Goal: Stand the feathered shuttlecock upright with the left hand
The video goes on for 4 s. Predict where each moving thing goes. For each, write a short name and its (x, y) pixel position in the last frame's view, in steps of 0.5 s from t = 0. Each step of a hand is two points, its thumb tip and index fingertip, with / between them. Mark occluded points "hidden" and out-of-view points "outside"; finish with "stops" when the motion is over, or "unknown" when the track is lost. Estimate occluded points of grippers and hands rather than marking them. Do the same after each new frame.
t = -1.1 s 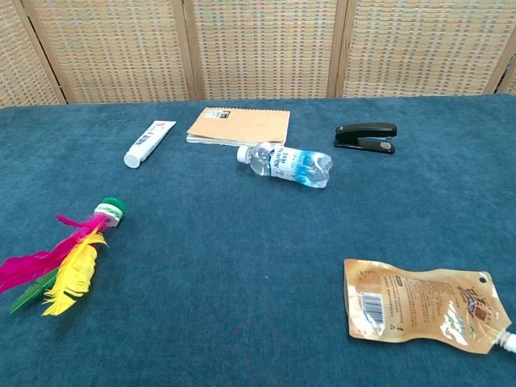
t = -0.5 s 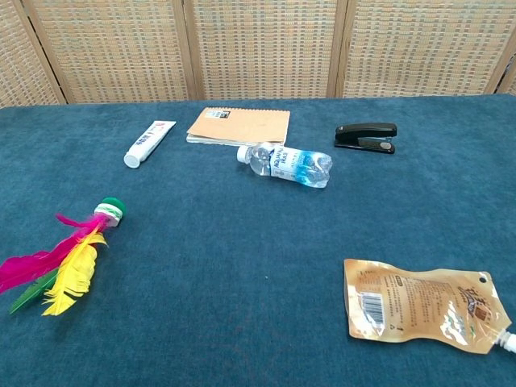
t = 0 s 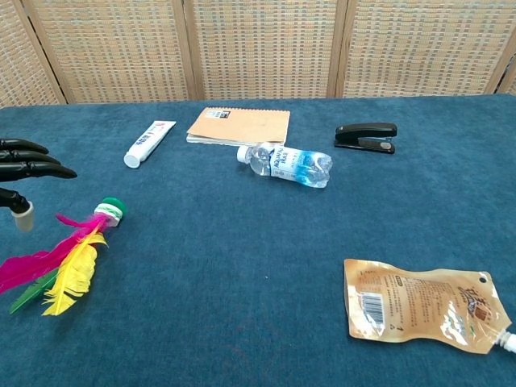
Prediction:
colorful feathered shuttlecock: (61, 260) (61, 260) (61, 260) (57, 255) (47, 233) (49, 183) (58, 202) (60, 215) (50, 219)
left black robot hand: (0, 260)/(26, 228) (0, 281)/(37, 254) (5, 286)/(45, 267) (6, 280)/(25, 268) (4, 238)/(14, 232) (1, 167)/(3, 161) (9, 169)/(16, 163) (14, 176)/(43, 151) (0, 167)/(62, 113)

